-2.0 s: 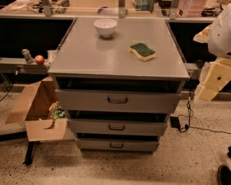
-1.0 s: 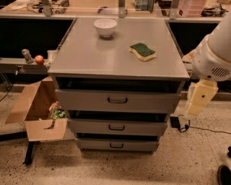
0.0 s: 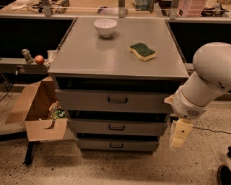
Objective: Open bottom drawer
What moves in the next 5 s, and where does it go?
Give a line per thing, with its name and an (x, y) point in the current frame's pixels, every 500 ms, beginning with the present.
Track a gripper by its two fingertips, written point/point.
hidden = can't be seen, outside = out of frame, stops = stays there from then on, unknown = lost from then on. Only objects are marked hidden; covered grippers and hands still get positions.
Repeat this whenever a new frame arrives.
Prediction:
robot gripper with yellow fingers: (165, 101)/(174, 149) (155, 113)/(162, 157) (145, 124)/(149, 165) (137, 135)/(139, 173) (135, 138)/(137, 175) (135, 141)/(136, 177) (134, 146)/(134, 180) (133, 147)/(134, 179) (132, 146)/(135, 179) (134, 142)/(138, 174) (136, 139)/(139, 169)

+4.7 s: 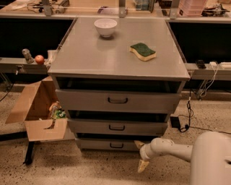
gray drawer with black handle: (117, 139) (117, 139) (117, 139) (117, 139) (117, 140) (117, 142) stops
robot gripper with yellow fingers: (135, 141)/(139, 172) (136, 138)/(139, 168) (136, 137)/(137, 164) (135, 137)/(136, 161) (134, 139)/(134, 155) (134, 142)/(134, 152) (134, 143)/(134, 154) (134, 144)/(134, 155) (134, 141)/(134, 156) (135, 137)/(135, 160) (135, 139)/(136, 166)

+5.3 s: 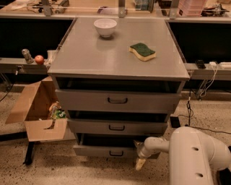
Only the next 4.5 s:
gray drawer with black handle: (117, 143) (117, 145) (117, 146) (117, 151) (117, 150) (117, 155) (117, 158) stops
robot gripper with yellow fingers: (134, 141)/(137, 169) (134, 145)/(136, 167) (134, 148)/(135, 165) (134, 156)/(135, 167) (135, 155)/(135, 165) (135, 165)/(136, 174) (135, 169)/(136, 177) (135, 167)/(137, 179) (136, 162)/(141, 182) (136, 159)/(144, 184)

